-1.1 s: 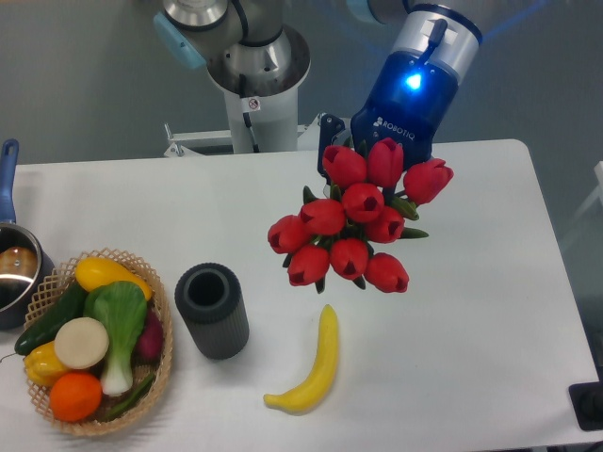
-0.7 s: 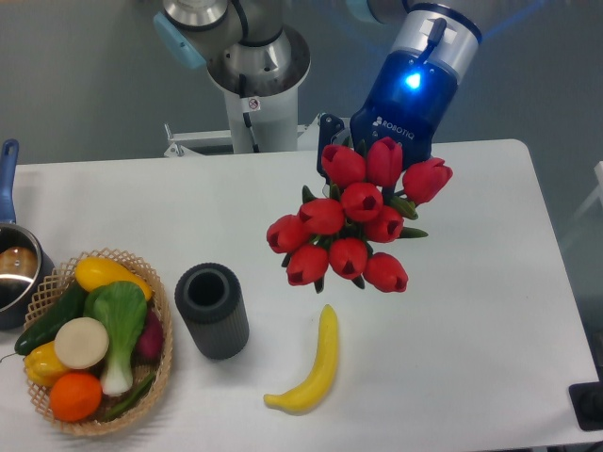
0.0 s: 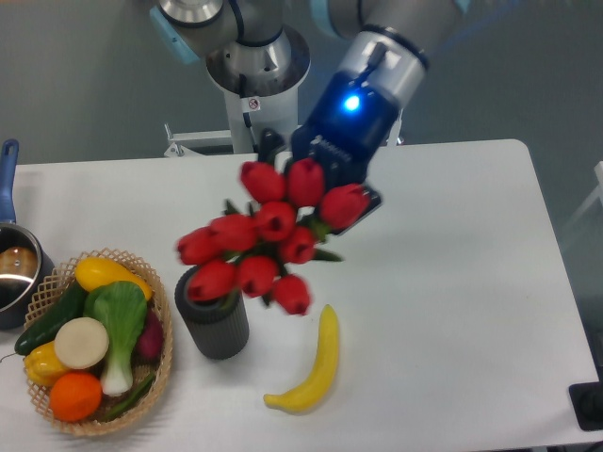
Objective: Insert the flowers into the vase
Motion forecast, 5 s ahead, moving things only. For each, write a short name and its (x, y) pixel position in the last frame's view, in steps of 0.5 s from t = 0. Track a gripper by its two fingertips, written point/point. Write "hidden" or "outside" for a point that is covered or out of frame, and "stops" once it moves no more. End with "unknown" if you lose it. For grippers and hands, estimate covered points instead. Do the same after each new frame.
red tulip bouquet: (270, 238) (174, 264) (141, 254) (155, 250) (159, 249) (157, 251) (159, 258) (164, 268) (168, 278) (176, 285) (182, 287)
gripper: (284, 259)/(249, 237) (198, 287)/(169, 261) (159, 281)/(134, 249) (182, 279)/(158, 249) (185, 282)/(163, 253) (182, 282)/(162, 254) (175, 284)/(154, 254) (178, 290)/(158, 261) (188, 300)/(168, 271) (195, 306)/(175, 278) (201, 305)/(182, 278)

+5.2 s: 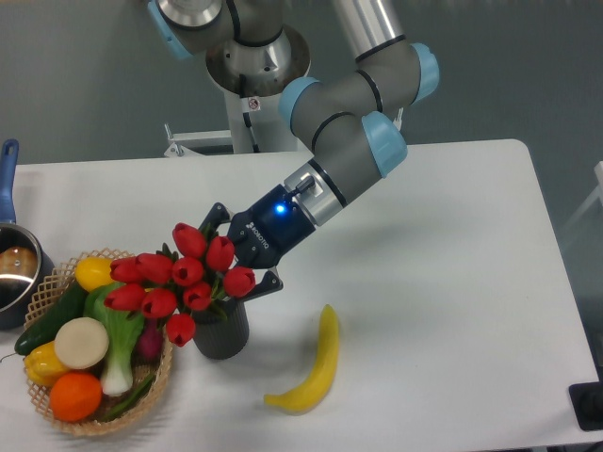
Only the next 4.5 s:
red tulip bouquet: (184, 287) (184, 284) (185, 282) (189, 283) (192, 285) (190, 276) (190, 275) (189, 274) (184, 271) (183, 270)
gripper: (202, 304)/(183, 277) (200, 303)/(182, 276) (201, 302)/(183, 275) (206, 304)/(186, 274) (210, 307)/(185, 270) (220, 309)/(186, 261) (239, 301)/(202, 256) (288, 255)/(247, 224) (372, 212)/(316, 191) (402, 154)/(350, 129)

